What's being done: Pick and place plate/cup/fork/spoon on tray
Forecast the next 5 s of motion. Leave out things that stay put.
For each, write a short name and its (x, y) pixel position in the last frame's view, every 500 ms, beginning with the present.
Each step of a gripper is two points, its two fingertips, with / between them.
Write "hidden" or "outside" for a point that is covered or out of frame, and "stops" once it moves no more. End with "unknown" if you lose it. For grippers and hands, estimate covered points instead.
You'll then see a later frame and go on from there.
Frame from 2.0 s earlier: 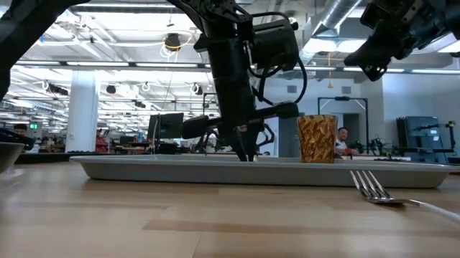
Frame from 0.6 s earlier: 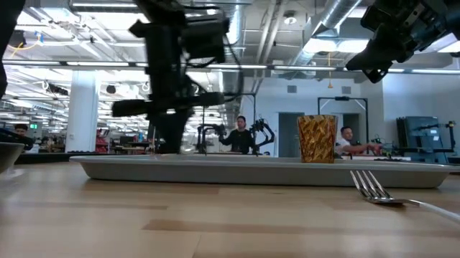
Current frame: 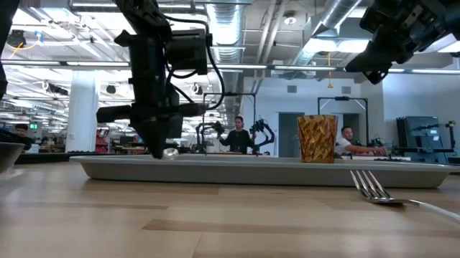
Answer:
metal spoon: (165, 156) (163, 157) (161, 158) (157, 158) stops
robot's left gripper: (159, 159)/(159, 159) (159, 166)/(159, 166) (153, 166)/(153, 166) (153, 166)/(153, 166) (145, 164)/(145, 164) (146, 163)/(152, 163) (155, 147)/(163, 146) (216, 89)/(216, 89) (243, 55)/(243, 55) (242, 53)/(242, 53) (208, 48)/(208, 48)
robot's right gripper: (347, 68)/(347, 69) (346, 71)/(346, 71) (346, 71)/(346, 71) (346, 71)/(346, 71) (347, 71)/(346, 71) (346, 71)/(346, 71) (347, 71)/(346, 71) (346, 70)/(346, 71) (340, 89)/(340, 89) (344, 82)/(344, 82) (348, 77)/(349, 77)

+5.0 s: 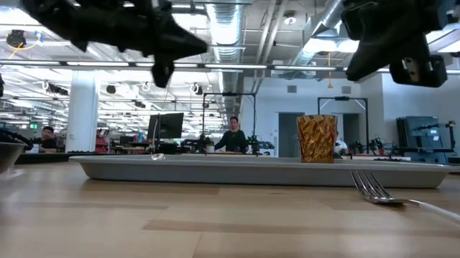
metal fork: (408, 201) (408, 201) (408, 201) (399, 192) (327, 115) (243, 118) (222, 148) (222, 158) stops
robot's left gripper: (208, 48)/(208, 48) (167, 58)/(167, 58) (157, 60)/(157, 60) (157, 62)/(157, 62) (156, 62)/(156, 62) (155, 67)/(155, 67) (151, 65)/(151, 65) (148, 65)/(148, 65) (148, 66)/(148, 66) (147, 70)/(147, 70) (153, 83)/(153, 83)
robot's right gripper: (348, 77)/(349, 77) (361, 104)/(390, 124) (399, 202)/(453, 217) (412, 205)/(414, 205) (320, 100)/(322, 101) (217, 112)/(218, 113) (213, 142)/(214, 143) (221, 152)/(222, 153) (219, 163)/(226, 165) (221, 149)/(231, 153) (230, 77)/(230, 78)

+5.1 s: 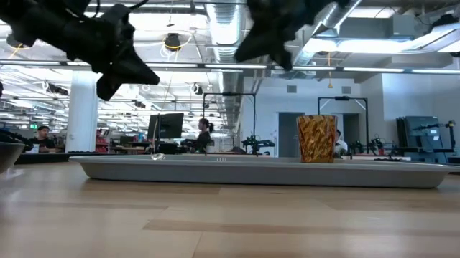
metal fork: (221, 160) (221, 160) (221, 160) (221, 160) (221, 160) (221, 160) (219, 160) (203, 159) (192, 159) (182, 158) (179, 159)
robot's left gripper: (159, 81)/(159, 81) (190, 107)/(190, 107) (227, 142)/(234, 140) (220, 159)/(232, 157) (219, 164)/(228, 163) (221, 170)/(227, 170) (216, 164)/(217, 164) (198, 164)/(198, 164) (180, 161)/(180, 161) (177, 165)/(177, 165) (173, 166)/(173, 166)
robot's right gripper: (235, 60)/(235, 61) (298, 35)/(298, 36) (332, 45)/(332, 45) (337, 42)/(336, 43) stops

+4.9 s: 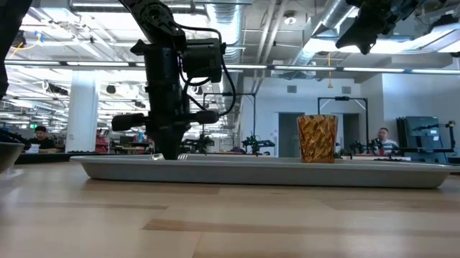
robot's left gripper: (173, 165)/(173, 165) (169, 166)/(169, 166) (168, 166)/(171, 166) (165, 166)/(169, 166) (173, 157)/(176, 157) (183, 136)/(186, 136) (165, 101)/(165, 101) (84, 87)/(84, 87) outside outside outside
robot's right gripper: (338, 45)/(337, 45) (338, 45)/(337, 45) (338, 45)/(337, 45) (338, 45)/(337, 45) (337, 44)/(337, 44) (335, 42)/(335, 42) (335, 41)/(335, 42) (323, 37)/(322, 37) (304, 34)/(304, 34) (289, 36)/(289, 37) (290, 35)/(290, 36)

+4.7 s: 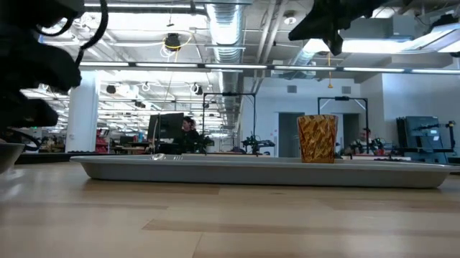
dark gray plate: (6, 156) (6, 156) (8, 126) (95, 31) (231, 77) (254, 114) (246, 136) (243, 143) (244, 148) (247, 150) (250, 152)
robot's left gripper: outside outside outside (61, 49)/(61, 48) (182, 111)/(182, 111) (188, 136)/(188, 136) (183, 140)/(183, 140) (181, 141)/(181, 141) (184, 149)/(184, 149) stops
robot's right gripper: (290, 36)/(290, 36) (290, 35)/(290, 36) (289, 35)/(290, 35) (290, 34)/(290, 35) (289, 32)/(290, 33) (289, 30)/(289, 30) stops

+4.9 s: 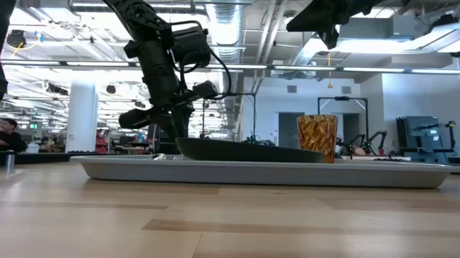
robot's left gripper: (185, 150)/(186, 150) (183, 151)/(189, 149) (188, 144)/(194, 142) (185, 100)/(186, 99) (156, 101)/(156, 101) (134, 134)/(134, 134) (114, 152)/(114, 152) (126, 125)/(126, 125) (133, 82)/(133, 82) (132, 59)/(132, 59) (140, 44)/(140, 44)
robot's right gripper: (288, 26)/(288, 27) (288, 26)/(288, 27) (288, 26)/(288, 27) (299, 20)/(299, 21) (366, 64)/(366, 64) (387, 128)/(387, 128) (389, 155)/(389, 155) (368, 131)/(368, 131) (372, 97)/(372, 97) (359, 45)/(359, 45) (370, 33)/(370, 33)

